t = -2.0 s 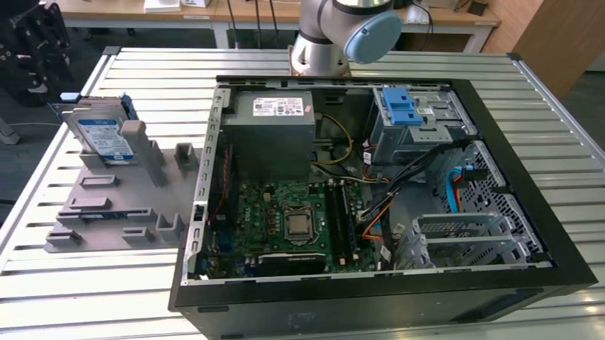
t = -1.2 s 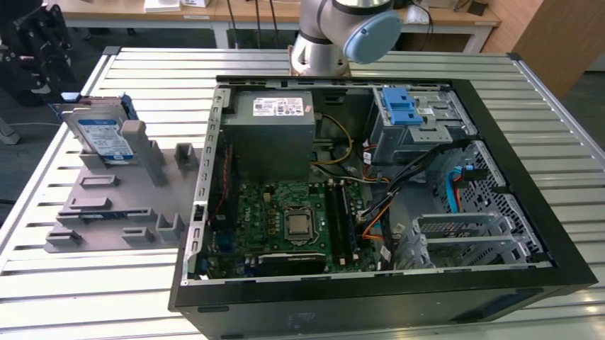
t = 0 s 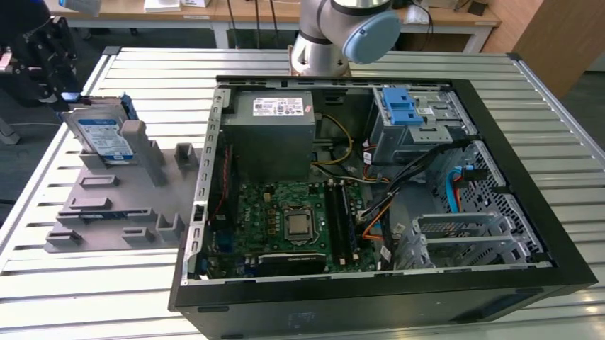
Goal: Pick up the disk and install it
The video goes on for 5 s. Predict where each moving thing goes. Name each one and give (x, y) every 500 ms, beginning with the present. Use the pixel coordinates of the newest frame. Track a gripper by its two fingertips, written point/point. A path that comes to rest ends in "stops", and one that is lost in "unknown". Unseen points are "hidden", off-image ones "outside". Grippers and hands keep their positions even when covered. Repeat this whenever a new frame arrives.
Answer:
gripper: (76, 93)/(64, 112) (76, 95)/(64, 113) (76, 95)/(64, 113) (77, 96)/(64, 114) (78, 98)/(66, 116) (80, 102)/(68, 121) (81, 105)/(70, 124) (82, 107)/(72, 126) stops

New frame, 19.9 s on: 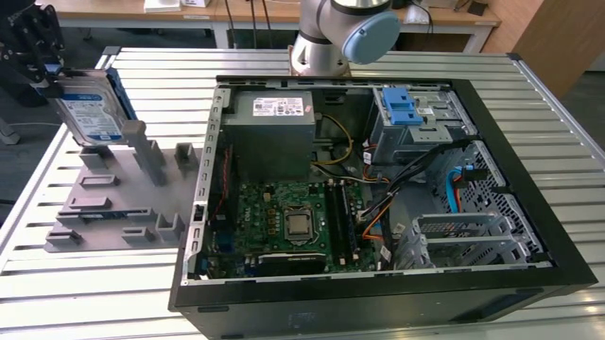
gripper: (64, 87)/(57, 98) (64, 86)/(56, 98) (63, 85)/(56, 97) (63, 85)/(55, 96) (62, 84)/(54, 95) (61, 82)/(54, 94) (61, 81)/(52, 92) (59, 79)/(51, 91) stops

